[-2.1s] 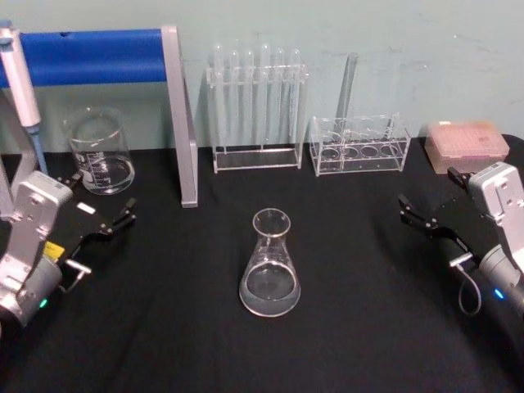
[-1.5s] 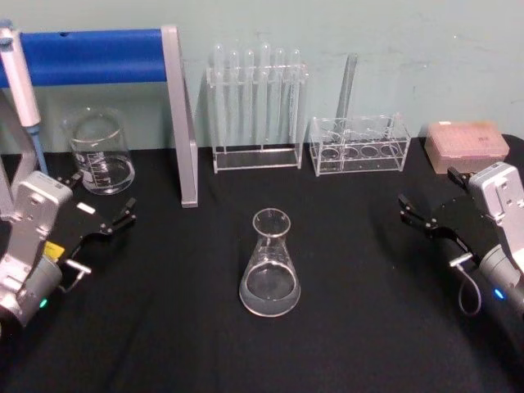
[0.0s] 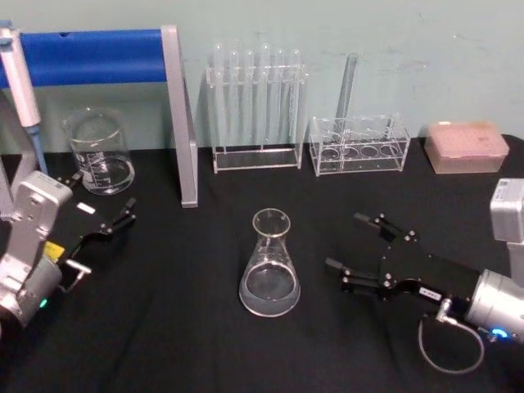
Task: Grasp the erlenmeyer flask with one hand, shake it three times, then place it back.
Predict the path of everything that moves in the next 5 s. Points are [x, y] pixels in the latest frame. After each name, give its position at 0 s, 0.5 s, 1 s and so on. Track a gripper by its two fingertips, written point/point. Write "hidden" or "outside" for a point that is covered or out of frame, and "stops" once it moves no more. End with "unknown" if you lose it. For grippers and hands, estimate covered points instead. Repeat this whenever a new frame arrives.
glass erlenmeyer flask: [270, 267] [270, 267] [270, 267] [270, 267] [270, 267] [270, 267] [270, 267] [270, 267] [277, 241] [284, 216] [320, 188]
robot's right gripper: [332, 264]/[359, 221] [297, 275]/[320, 231] [272, 264]/[295, 222] [260, 254]/[284, 214] [258, 257]/[281, 216] [258, 256]/[281, 216] [259, 251]/[278, 219] [264, 244]/[274, 225] [264, 244]/[274, 226] [272, 208]/[284, 191] [321, 144]/[339, 132]

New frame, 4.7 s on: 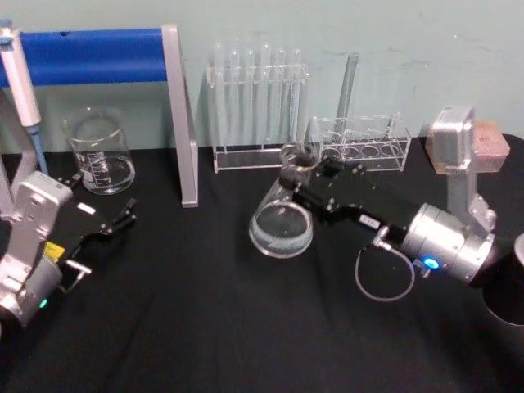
glass erlenmeyer flask: [287, 205] [342, 176] [374, 164] [313, 180] [247, 200] [298, 183] [380, 164] [352, 170] [341, 170] [330, 170] [364, 166]
robot's right gripper: [287, 176]/[301, 160] [350, 136]/[369, 125] [382, 134]/[404, 125] [323, 146]/[342, 135] [233, 175]/[249, 159] [270, 157]/[288, 143] [383, 134]/[405, 125] [354, 140]/[375, 130] [252, 166]/[270, 151] [285, 151]/[303, 138] [387, 132]/[408, 124]

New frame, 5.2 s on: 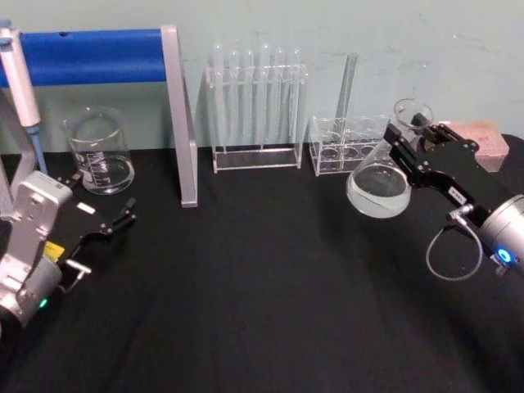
glass erlenmeyer flask: [390, 163] [298, 187] [259, 200] [324, 181] [415, 174] [356, 176] [296, 188] [291, 198] [280, 223] [276, 245] [276, 256]
robot's right gripper: [395, 132]/[416, 124] [300, 157]/[318, 143] [241, 177]/[257, 160] [325, 147]/[346, 136] [426, 143]/[450, 137] [353, 146]/[374, 137] [292, 159]/[311, 147] [292, 166]/[310, 152] [278, 195]/[293, 178] [271, 218]/[285, 201] [270, 230]/[282, 212]

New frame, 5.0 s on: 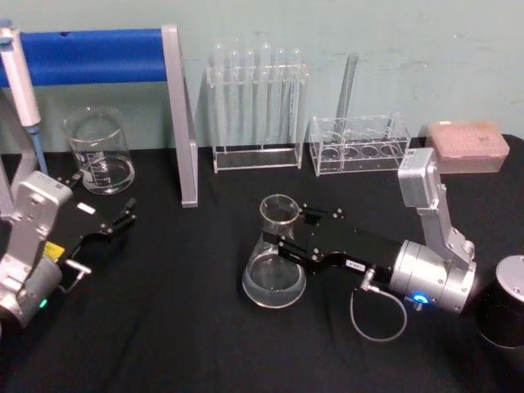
glass erlenmeyer flask: [276, 256] [274, 265] [273, 269] [271, 273] [269, 277] stops
robot's right gripper: [270, 230]/[282, 212] [268, 240]/[279, 222] [265, 246]/[276, 228] [262, 251]/[273, 232] [262, 253]/[274, 235] [263, 253]/[275, 235] [263, 254]/[275, 235] [258, 263]/[279, 229] [257, 266]/[282, 225] [257, 266]/[282, 225] [261, 275]/[285, 233]

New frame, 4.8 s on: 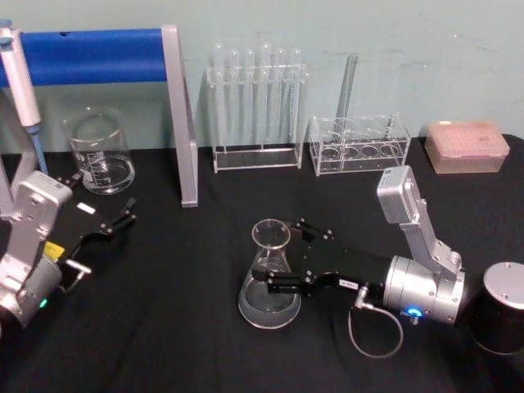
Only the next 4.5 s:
robot's right gripper: [258, 269]/[282, 228] [278, 285]/[301, 242] [324, 260]/[354, 224] [352, 211]/[392, 190] [347, 218]/[387, 199] stops

